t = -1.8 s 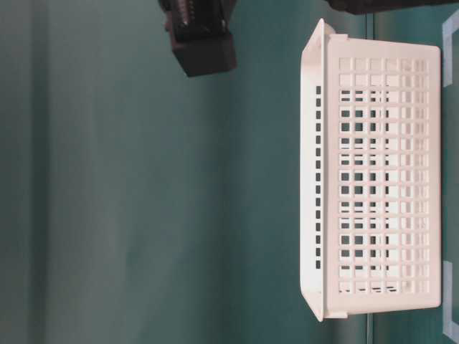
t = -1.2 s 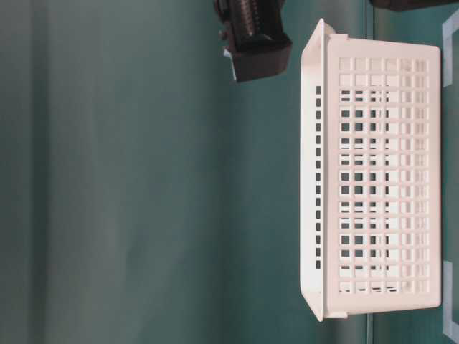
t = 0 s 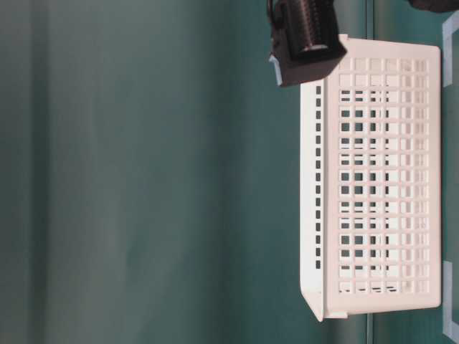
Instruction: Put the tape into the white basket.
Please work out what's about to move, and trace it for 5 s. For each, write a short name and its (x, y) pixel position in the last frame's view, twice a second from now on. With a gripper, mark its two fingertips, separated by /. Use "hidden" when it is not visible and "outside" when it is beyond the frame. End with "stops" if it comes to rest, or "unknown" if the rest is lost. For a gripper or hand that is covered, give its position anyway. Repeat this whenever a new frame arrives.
teal tape roll: hidden hidden hidden (416, 1) hidden hidden hidden (263, 57) (279, 92) (283, 108) (303, 110)
black robot gripper: outside outside outside outside outside outside outside (275, 65)/(273, 63) (291, 101)/(288, 96) (293, 119)/(290, 111) (295, 122)/(292, 114)

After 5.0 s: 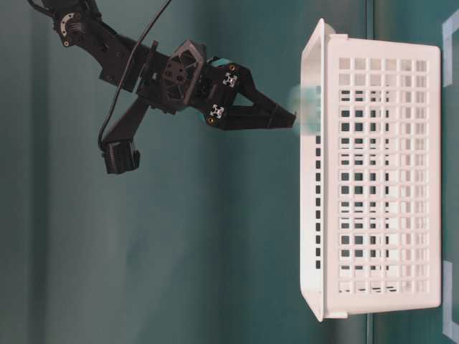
teal tape roll: (305, 110) (396, 113) (415, 113) stops
black robot gripper: (295, 122)/(293, 115) (276, 115)/(274, 111) (229, 110)/(232, 105) (218, 82)/(222, 77) (218, 49)/(222, 44) (176, 26)/(181, 21) (143, 4)/(148, 1) outside outside outside outside

